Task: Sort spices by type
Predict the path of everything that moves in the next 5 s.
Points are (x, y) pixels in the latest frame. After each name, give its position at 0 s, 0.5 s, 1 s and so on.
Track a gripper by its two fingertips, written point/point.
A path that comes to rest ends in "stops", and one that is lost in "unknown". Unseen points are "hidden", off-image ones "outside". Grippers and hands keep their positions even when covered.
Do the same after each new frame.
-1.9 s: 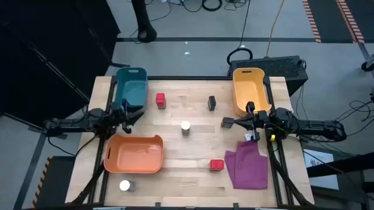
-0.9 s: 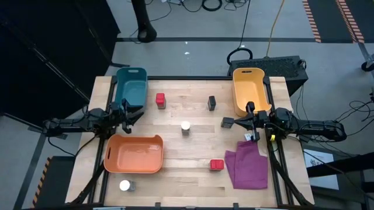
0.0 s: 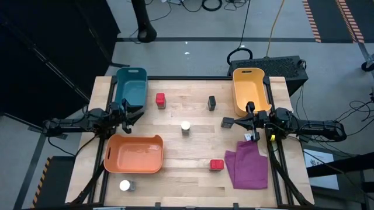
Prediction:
robot's left gripper: (143, 107)/(144, 113) (143, 107)/(144, 113) (143, 107)/(144, 113) (140, 107)/(138, 112) (146, 95)/(147, 101) (158, 103)/(160, 108) (156, 100)/(160, 103) (158, 97)/(161, 99) (157, 90)/(160, 91) stops
robot's right gripper: (234, 121)/(234, 121) (234, 121)/(234, 121) (241, 109)/(241, 109) (240, 92)/(240, 92) (233, 81)/(233, 81) (216, 92)/(216, 92) (205, 96)/(205, 96) (201, 91)/(201, 91) (208, 89)/(211, 88) (208, 95)/(216, 92) (208, 96)/(216, 92)

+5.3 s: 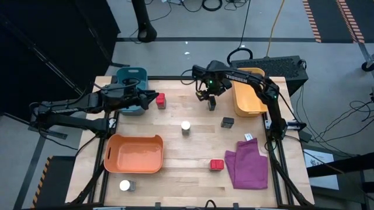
black-lidded spice jar: (212, 103) (212, 103) (212, 102) (214, 100) (230, 88) (245, 77) (253, 79) (247, 83) (250, 82) (248, 85) (246, 89)
robot's right gripper: (209, 100)/(218, 96) (208, 104)/(215, 101) (210, 103)/(213, 102) (213, 99)/(216, 98) (231, 86)/(234, 85) (245, 73)/(249, 73) (252, 78)/(256, 78) (247, 82)/(250, 82) (249, 81)/(252, 81) (247, 84)/(250, 84) (245, 86)/(248, 86)

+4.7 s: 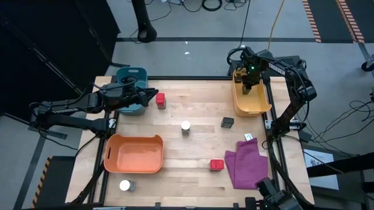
robot's left gripper: (155, 89)/(159, 90) (155, 88)/(159, 90) (155, 88)/(159, 90) (155, 88)/(159, 90) (156, 90)/(159, 92) (156, 90)/(159, 92) (156, 89)/(159, 91) (156, 89)/(159, 91) (157, 91)/(159, 92) (163, 98)/(165, 102) (179, 107)/(180, 114)
robot's right gripper: (245, 86)/(249, 86) (245, 88)/(248, 88) (244, 87)/(250, 87) (245, 75)/(251, 74) (239, 74)/(244, 73) (245, 87)/(245, 87) (247, 95)/(247, 95) (249, 89)/(249, 89) (250, 88)/(250, 88) (239, 75)/(239, 75) (237, 77)/(237, 77)

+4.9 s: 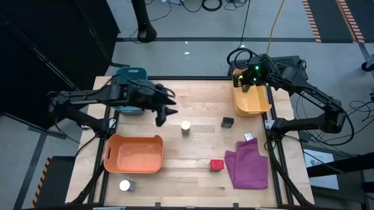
white-lidded spice jar: (186, 128) (186, 128) (186, 128) (186, 128) (186, 128) (186, 127) (181, 125) (163, 122) (147, 134) (141, 144) (146, 147)
robot's left gripper: (177, 104)/(178, 112) (185, 113)/(186, 121) (188, 117)/(188, 129) (186, 119)/(187, 131) (187, 120)/(188, 132) (188, 123)/(189, 131) (189, 117)/(190, 124) (160, 117)/(161, 126) (140, 135)/(139, 144) (145, 142)/(144, 150) (149, 143)/(149, 152)
robot's right gripper: (238, 77)/(238, 77) (236, 79)/(236, 79) (236, 80)/(236, 80) (237, 81)/(237, 81) (237, 81)/(237, 81) (237, 81)/(237, 81) (237, 80)/(237, 80) (223, 80)/(223, 80) (218, 80)/(218, 80) (216, 77)/(216, 77) (214, 78)/(214, 78)

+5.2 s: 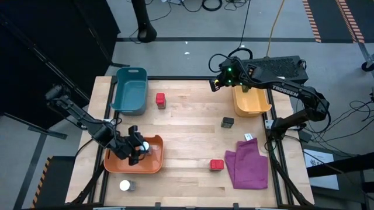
robot's left gripper: (148, 144)/(148, 152) (148, 144)/(148, 152) (149, 144)/(149, 152) (148, 144)/(149, 153) (148, 145)/(148, 154) (147, 144)/(147, 154) (145, 143)/(146, 153) (149, 130)/(152, 140) (154, 106)/(158, 115) (157, 99)/(162, 105) (163, 101)/(170, 104)
robot's right gripper: (214, 79)/(214, 79) (214, 79)/(214, 79) (214, 79)/(214, 79) (214, 79)/(214, 79) (214, 79)/(214, 79) (214, 79)/(214, 79) (214, 79)/(214, 79) (213, 81)/(213, 81) (210, 89)/(210, 89) (213, 106)/(213, 106) (218, 112)/(218, 112)

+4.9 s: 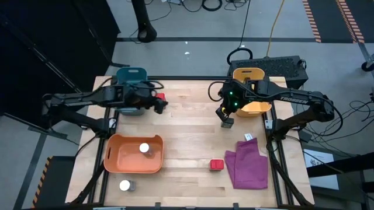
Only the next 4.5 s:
robot's left gripper: (162, 100)/(169, 103) (158, 94)/(167, 97) (157, 90)/(165, 92) (156, 92)/(164, 94) (153, 92)/(163, 95) (154, 94)/(165, 97) (155, 95)/(165, 98) (155, 97)/(165, 100) (158, 97)/(168, 100) (159, 97)/(167, 100)

